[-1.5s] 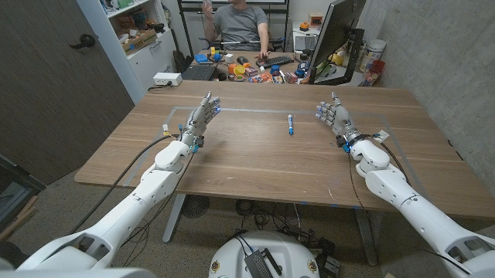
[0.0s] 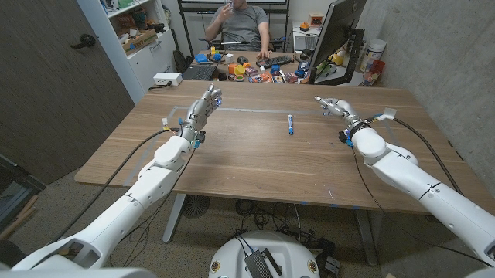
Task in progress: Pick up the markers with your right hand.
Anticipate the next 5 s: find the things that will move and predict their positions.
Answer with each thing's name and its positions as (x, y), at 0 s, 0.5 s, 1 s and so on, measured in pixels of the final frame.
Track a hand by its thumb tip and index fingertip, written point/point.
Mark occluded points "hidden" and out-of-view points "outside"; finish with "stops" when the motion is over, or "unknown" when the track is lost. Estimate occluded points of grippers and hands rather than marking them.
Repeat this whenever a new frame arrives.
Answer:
blue and white marker: (291, 124) (291, 124) (291, 124) (291, 124) (291, 124) (291, 124) (291, 124) (292, 124) (295, 120) (309, 93) (324, 61)
left robot hand: (212, 86)/(220, 91) (210, 86)/(218, 91) (208, 86)/(217, 91) (206, 85)/(214, 90) (198, 85)/(205, 90) (193, 85)/(201, 90) (192, 85)/(201, 90) (193, 86)/(201, 90) (195, 86)/(204, 91) (197, 85)/(206, 91) (199, 85)/(207, 90)
right robot hand: (316, 97)/(321, 104) (307, 103)/(316, 105) (298, 108)/(311, 105) (291, 114)/(306, 107) (286, 119)/(302, 109) (282, 125)/(295, 113) (284, 129)/(293, 116) (288, 131)/(293, 118) (293, 128)/(295, 115) (307, 100)/(308, 86) (323, 66)/(323, 52)
human hand on the left: (231, 9)/(230, 4) (232, 9)/(232, 4) (233, 8)/(233, 3) (232, 7)/(234, 2) (231, 6)/(233, 2) (230, 6)/(233, 2) (227, 6)/(229, 1) (223, 6)/(224, 1) (225, 6)/(225, 2) (233, 19)/(235, 18) (243, 35)/(246, 37)

